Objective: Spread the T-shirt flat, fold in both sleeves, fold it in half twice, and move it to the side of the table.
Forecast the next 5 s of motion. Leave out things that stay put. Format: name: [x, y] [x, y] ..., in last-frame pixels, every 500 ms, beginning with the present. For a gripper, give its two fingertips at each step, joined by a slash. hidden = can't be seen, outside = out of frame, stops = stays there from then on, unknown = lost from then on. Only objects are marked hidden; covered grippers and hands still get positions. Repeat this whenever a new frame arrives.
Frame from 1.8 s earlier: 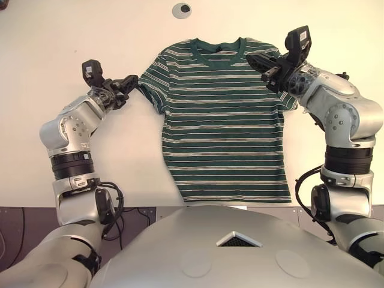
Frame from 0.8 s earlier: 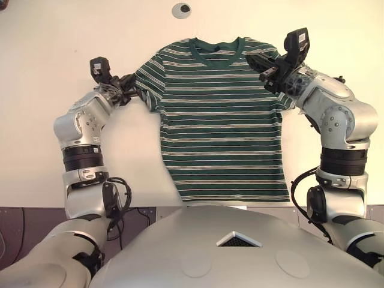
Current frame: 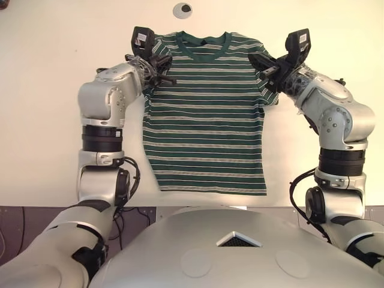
green striped T-shirt: [206, 112] [206, 113] [206, 113] [206, 113] [206, 113] [215, 109] [217, 109] [216, 110] [218, 110] [220, 110] [221, 110]
left gripper: [172, 56]/[172, 61] [182, 64]/[182, 68] [144, 28]/[145, 37] [127, 28]/[128, 37] [126, 36]/[128, 44] [126, 35]/[128, 44] [125, 29]/[128, 38] [132, 41]/[135, 51] [150, 83]/[156, 93] [169, 125]/[177, 136] [178, 142]/[187, 154]
right gripper: [248, 55]/[251, 60] [253, 52]/[255, 58] [276, 65]/[276, 70] [282, 72]/[282, 78] [279, 74]/[279, 79] [282, 55]/[281, 59] [260, 54]/[259, 58] [238, 59]/[237, 63] [239, 55]/[239, 59] [240, 51]/[242, 56] [239, 51]/[242, 55]

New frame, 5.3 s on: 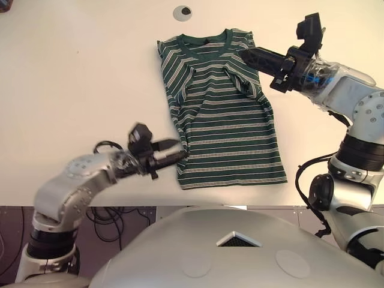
green striped T-shirt: [221, 110] [221, 110] [224, 113] [227, 115] [229, 117] [229, 117] [213, 112] [197, 107] stops
left gripper: [179, 141]/[188, 154] [175, 140]/[182, 154] [187, 151]/[194, 167] [200, 162]/[205, 180] [206, 157]/[211, 174] [183, 88]/[193, 94] [161, 77]/[169, 85] [142, 81]/[152, 87] [134, 131]/[145, 134] [129, 179]/[139, 179] [132, 171]/[141, 172]
right gripper: [239, 52]/[241, 57] [239, 52]/[241, 57] [238, 68]/[239, 72] [237, 83]/[236, 88] [236, 95]/[234, 100] [236, 95]/[235, 100] [236, 113]/[234, 118] [246, 124]/[244, 128] [263, 139]/[261, 143] [274, 170]/[269, 174] [277, 171]/[272, 174]

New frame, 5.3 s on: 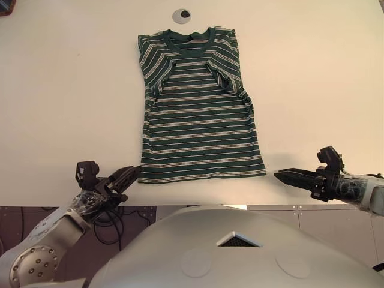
green striped T-shirt: [197, 109] [197, 109] [197, 109] [196, 106] [195, 104] [196, 106] [197, 107] [201, 107] [204, 101] [203, 91] [202, 79]
left gripper: [133, 167]/[142, 167] [138, 170]/[145, 171] [144, 172]/[148, 174] [146, 171]/[150, 173] [148, 171]/[151, 174] [150, 172]/[153, 174] [151, 172]/[154, 174] [153, 169]/[156, 171] [147, 134]/[149, 137] [134, 79]/[136, 82] [140, 41]/[142, 45]
right gripper: [278, 171]/[274, 175] [278, 172]/[272, 177] [277, 174]/[271, 179] [253, 151]/[246, 157] [232, 129]/[226, 133] [251, 146]/[247, 150] [258, 151]/[255, 154] [270, 150]/[268, 153] [275, 119]/[273, 122] [273, 70]/[272, 73] [245, 44]/[245, 49]

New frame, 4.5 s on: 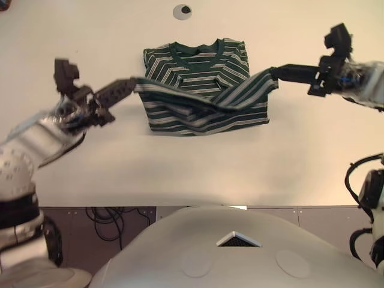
green striped T-shirt: [203, 91] [202, 79] [202, 79] [202, 77] [202, 79] [200, 93] [181, 90] [171, 89] [169, 90] [167, 91] [184, 110]
left gripper: [134, 79]/[136, 82] [140, 41]/[142, 45] [137, 23]/[140, 28] [130, 0]/[136, 0] [180, 98]/[187, 106] [154, 95]/[159, 109] [146, 71]/[151, 84] [143, 68]/[148, 80] [142, 80]/[147, 91] [142, 91]/[147, 101] [127, 90]/[135, 97]
right gripper: [273, 70]/[272, 73] [245, 44]/[245, 49] [245, 19]/[244, 23] [232, 0]/[230, 1] [232, 59]/[229, 70] [227, 119]/[229, 130] [202, 105]/[198, 113] [197, 97]/[191, 105] [204, 94]/[200, 104] [212, 91]/[208, 103] [225, 104]/[224, 113]

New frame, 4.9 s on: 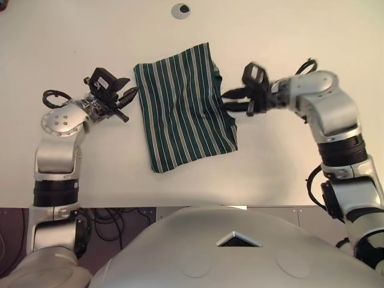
green striped T-shirt: [183, 110] [186, 110] [185, 111] [183, 111] [185, 109] [193, 106] [201, 104] [202, 101] [200, 98] [197, 91] [197, 86]
left gripper: [130, 79]/[139, 88] [114, 132]/[121, 133] [140, 156]/[144, 157] [152, 160]/[155, 161] [159, 159]/[162, 161] [159, 142]/[162, 144] [158, 121]/[161, 124] [157, 110]/[160, 113] [155, 104]/[158, 107] [152, 92]/[156, 95] [138, 47]/[143, 49]
right gripper: [221, 96]/[221, 106] [242, 136]/[239, 139] [252, 127]/[249, 129] [231, 142]/[228, 145] [230, 140]/[228, 143] [235, 119]/[233, 122] [240, 96]/[238, 99] [235, 81]/[233, 85] [223, 72]/[221, 76] [212, 54]/[211, 58] [195, 9]/[195, 14]

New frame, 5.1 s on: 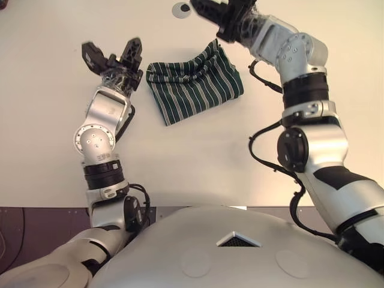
green striped T-shirt: [197, 85] [197, 85] [194, 83] [193, 82] [194, 79] [242, 68] [272, 104] [294, 113] [307, 81] [311, 67] [309, 66]
left gripper: [136, 38]/[140, 40] [187, 85]/[192, 90] [172, 55]/[175, 59] [166, 54]/[169, 59] [161, 56]/[168, 59] [68, 0]/[81, 0] [48, 6]/[59, 3] [44, 11]/[55, 6] [66, 13]/[76, 10] [99, 35]/[109, 33] [139, 69]/[149, 70]
right gripper: [191, 0]/[192, 5] [200, 79]/[198, 85] [205, 91]/[201, 97] [208, 64]/[204, 71] [206, 50]/[202, 56] [262, 52]/[259, 59] [296, 79]/[293, 88] [315, 88]/[313, 97] [315, 68]/[312, 75] [308, 58]/[302, 63] [298, 55]/[286, 58]

